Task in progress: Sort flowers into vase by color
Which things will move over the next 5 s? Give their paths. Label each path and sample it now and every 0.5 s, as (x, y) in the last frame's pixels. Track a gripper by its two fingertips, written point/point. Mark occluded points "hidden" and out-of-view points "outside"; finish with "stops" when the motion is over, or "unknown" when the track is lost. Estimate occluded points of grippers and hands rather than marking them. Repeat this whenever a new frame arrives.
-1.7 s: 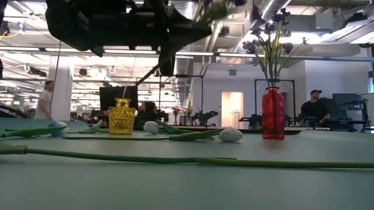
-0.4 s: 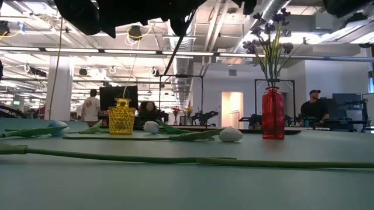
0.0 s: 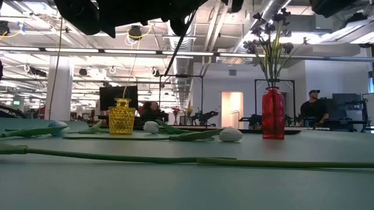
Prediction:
purple flower bunch: (190, 17) (189, 18) (205, 13) (241, 15) (266, 12) (273, 12) (271, 14) (269, 17) (267, 19) (265, 27) (263, 36)
robot's left gripper: outside outside outside (190, 11)/(188, 0) (176, 19)/(172, 10) (159, 23)/(155, 17) (152, 24)/(149, 18) stops
robot's right gripper: outside outside outside outside outside outside (265, 9)/(266, 10) (265, 16)/(266, 17) (260, 26)/(261, 27) (263, 39)/(264, 39) (259, 48)/(260, 48)

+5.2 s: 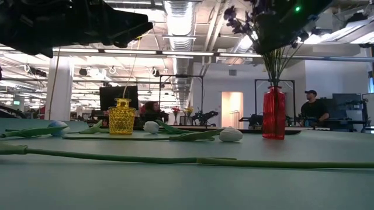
purple flower bunch: (262, 40) (259, 49) (258, 52) (259, 52) (261, 51) stops
robot's left gripper: (153, 25)/(148, 19) (153, 26)/(148, 19) (153, 27)/(148, 21) (153, 27)/(148, 21) (153, 28)/(148, 22) (153, 28)/(148, 22) (153, 28)/(148, 23) (153, 30)/(148, 24) (154, 46)/(148, 38) (156, 64)/(152, 54) (178, 91)/(180, 87)
robot's right gripper: (257, 53)/(258, 54) (254, 66)/(255, 66) (255, 68)/(256, 68) (255, 69)/(256, 68) (259, 65)/(264, 64) (264, 72)/(272, 71) (277, 72)/(282, 72) (294, 58)/(298, 68) (303, 47)/(302, 62) (306, 48)/(292, 67) (329, 47)/(299, 67)

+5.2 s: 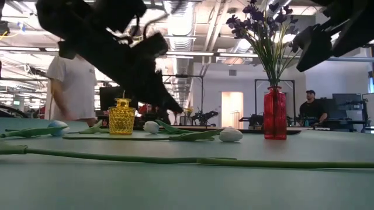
white tulip: (172, 136) (172, 136) (172, 136) (180, 108) (188, 79) (191, 40) (160, 3) (167, 5) (170, 7) (173, 9) (175, 17)
robot's left gripper: (178, 112)/(181, 114) (166, 132)/(167, 132) (162, 144)/(162, 147) (160, 148)/(160, 148) (171, 119)/(171, 119) (193, 38)/(193, 38) outside outside outside outside outside
robot's right gripper: (332, 56)/(299, 71) (336, 61)/(298, 71) (336, 61)/(298, 71) (336, 60)/(297, 71) (336, 61)/(298, 72) (313, 40)/(281, 56) outside/(226, 0) outside outside/(176, 7) outside/(176, 5) (175, 14)/(176, 15)

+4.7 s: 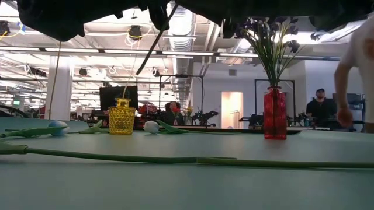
white tulip: (174, 9) (176, 22) (179, 34) (180, 37) (179, 38) (179, 37) (166, 36) (150, 34) (142, 40) (127, 49) (132, 65)
robot's left gripper: outside outside (190, 23)/(189, 10) (190, 24)/(189, 11) (190, 23)/(190, 19) (190, 22)/(190, 22) (173, 17)/(173, 17) (152, 38)/(152, 38) (143, 47)/(143, 47) (130, 53)/(130, 53) (134, 72)/(134, 72)
robot's right gripper: outside/(176, 2) (177, 26)/(177, 26) (176, 38)/(176, 38) (175, 42)/(175, 43) (174, 42)/(174, 43) (173, 39)/(176, 46) (192, 33)/(195, 46) (194, 35)/(197, 48) (202, 41)/(202, 53) (202, 43)/(202, 54) (199, 43)/(200, 54)

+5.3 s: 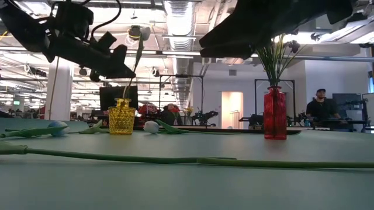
tulip with long green stem: (327, 165) (327, 165) (327, 165) (327, 165) (327, 165) (327, 165) (327, 165) (332, 162) (338, 135) (294, 95) (215, 55)
robot's left gripper: (136, 77)/(136, 77) (132, 84)/(136, 83) (129, 67)/(131, 62) (127, 48)/(124, 40) (126, 37)/(116, 29) (128, 44)/(116, 36) (128, 43)/(117, 35) (128, 43)/(117, 35) (128, 44)/(118, 35) (139, 47)/(133, 32) (141, 63)/(141, 48)
robot's right gripper: (199, 45)/(201, 56) (201, 48)/(202, 59) (208, 46)/(205, 61) (281, 48)/(262, 70) outside/(357, 66) outside outside outside outside (308, 109)/(306, 108) (215, 52)/(215, 51)

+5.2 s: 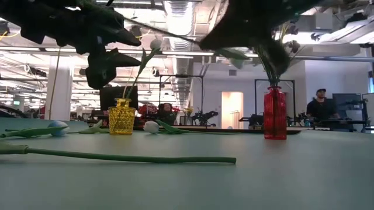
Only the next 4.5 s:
tulip with long green stem: (184, 38) (146, 62) (126, 63) (116, 63) (116, 64) (119, 55) (123, 30) (126, 13) (122, 24) (120, 34)
robot's left gripper: (140, 63)/(140, 46) (139, 59)/(139, 41) (134, 70)/(135, 52) (132, 67)/(133, 58) (134, 63)/(134, 62) (140, 63)/(140, 63) (148, 31)/(148, 31) (128, 16)/(128, 16) (125, 25)/(125, 25) (123, 38)/(123, 38)
robot's right gripper: (201, 48)/(200, 47) (165, 62)/(164, 61) (142, 57)/(142, 56) (141, 62)/(140, 61) (140, 61)/(138, 57) (137, 56)/(130, 37) (132, 34)/(130, 11) (143, 62)/(143, 47) (142, 64)/(144, 52) (140, 66)/(143, 56)

